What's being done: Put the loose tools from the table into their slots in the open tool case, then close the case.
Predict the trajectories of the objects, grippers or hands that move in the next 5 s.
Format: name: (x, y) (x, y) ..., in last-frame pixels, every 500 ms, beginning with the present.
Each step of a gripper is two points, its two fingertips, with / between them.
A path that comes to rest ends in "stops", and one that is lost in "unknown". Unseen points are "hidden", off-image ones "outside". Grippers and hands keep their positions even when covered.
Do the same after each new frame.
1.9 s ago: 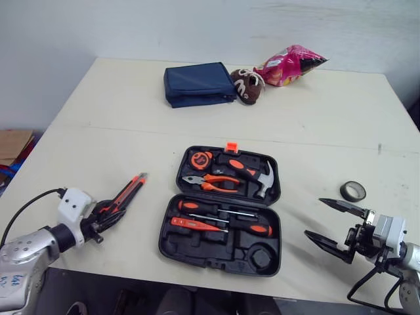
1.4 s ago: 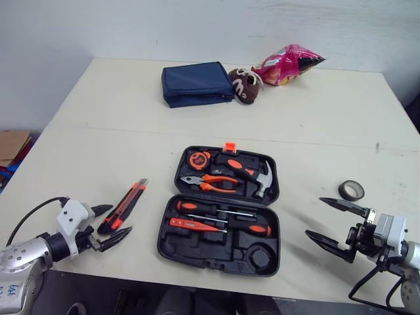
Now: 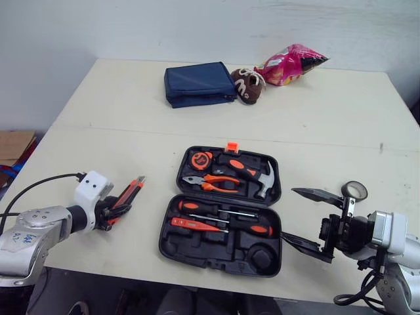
orange and black utility knife: (125, 202) (162, 225) (200, 248) (210, 251) (213, 248) (213, 248) (214, 248) (212, 248) stops
left gripper: (119, 198)/(132, 206) (158, 221)/(164, 232) (197, 245)/(196, 259) (206, 247)/(203, 261) (218, 236)/(213, 275) (213, 245)/(211, 249) (215, 242)/(213, 247) (181, 210)/(185, 222) (121, 159)/(137, 182) (124, 158)/(139, 182) (159, 166)/(166, 199)
right gripper: (291, 189)/(278, 233) (298, 196)/(288, 239) (306, 204)/(297, 245) (311, 217)/(306, 261) (321, 227)/(316, 272) (322, 226)/(315, 270) (328, 215)/(315, 255) (332, 209)/(316, 246) outside outside outside

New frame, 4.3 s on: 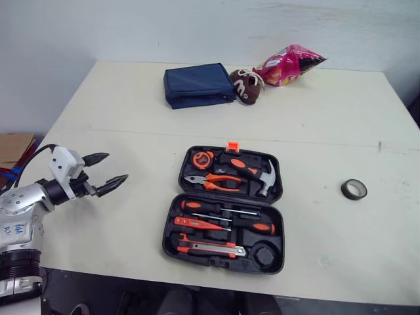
black tape roll: (354, 190) (355, 189) (357, 189) (355, 189) (332, 201) (278, 250) (275, 253) (272, 255) stops
left gripper: (110, 154)/(129, 175) (145, 163)/(155, 192) (180, 171)/(182, 209) (209, 178)/(202, 222) (210, 182)/(199, 227) (212, 192)/(200, 236) (209, 193)/(198, 236) (207, 193)/(197, 236) (204, 191)/(195, 233) (194, 187)/(188, 225) (179, 185)/(177, 207)
right gripper: outside outside outside (348, 190)/(342, 199) (328, 205)/(327, 213) (279, 255)/(279, 269) (279, 254)/(280, 271) (278, 253)/(282, 273) (262, 251)/(265, 266) (261, 257)/(261, 262) (284, 238)/(284, 242)

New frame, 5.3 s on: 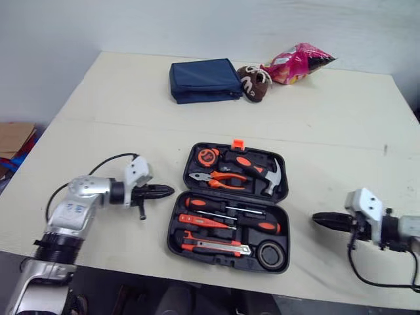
orange and black utility knife: (215, 247) (220, 241) (220, 228) (219, 228) (218, 228) (216, 227) (215, 226) (218, 210) (222, 203) (224, 210) hidden
black tape roll: (270, 254) (276, 249) (275, 237) (275, 237) (274, 236) (272, 234) (270, 233) (271, 216) (276, 209) (278, 215) hidden
black plastic tool case: (232, 208) (237, 203) (238, 193) (238, 193) (236, 192) (233, 191) (232, 189) (237, 165) (242, 171) (245, 184) (243, 195)
left gripper: (175, 190)/(174, 192) (196, 187)/(196, 190) (196, 175)/(195, 179) (174, 166)/(179, 175) (193, 162)/(191, 166) (198, 161)/(196, 165) (198, 158)/(196, 162) (192, 138)/(193, 141) (188, 147)/(190, 152) (149, 161)/(157, 175) (175, 151)/(177, 156)
right gripper: (312, 216)/(312, 219) (278, 199)/(278, 203) (280, 191)/(280, 195) (307, 180)/(299, 190) (289, 174)/(289, 177) (278, 171)/(279, 174) (274, 171)/(275, 174) (284, 152)/(282, 156) (295, 158)/(289, 163) (326, 184)/(315, 196) (294, 235)/(292, 240)

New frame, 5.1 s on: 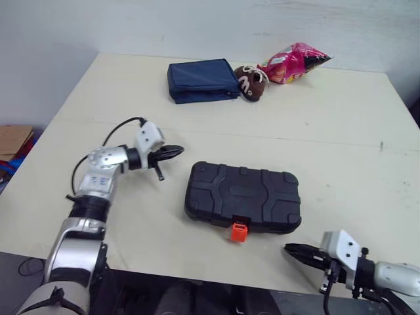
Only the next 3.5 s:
black plastic tool case: (243, 198) (242, 184) (241, 173) (242, 171) (241, 171) (239, 171) stops
left gripper: (184, 148)/(184, 150) (189, 161)/(189, 163) (188, 166)/(188, 169) (199, 158)/(199, 160) (241, 164)/(241, 167) stops
right gripper: (285, 246)/(284, 249) (280, 209)/(279, 212) (281, 182)/(280, 184) (286, 182)/(285, 185) (270, 177)/(269, 179) (267, 180)/(266, 183) (264, 184)/(263, 187) (262, 186)/(261, 189)

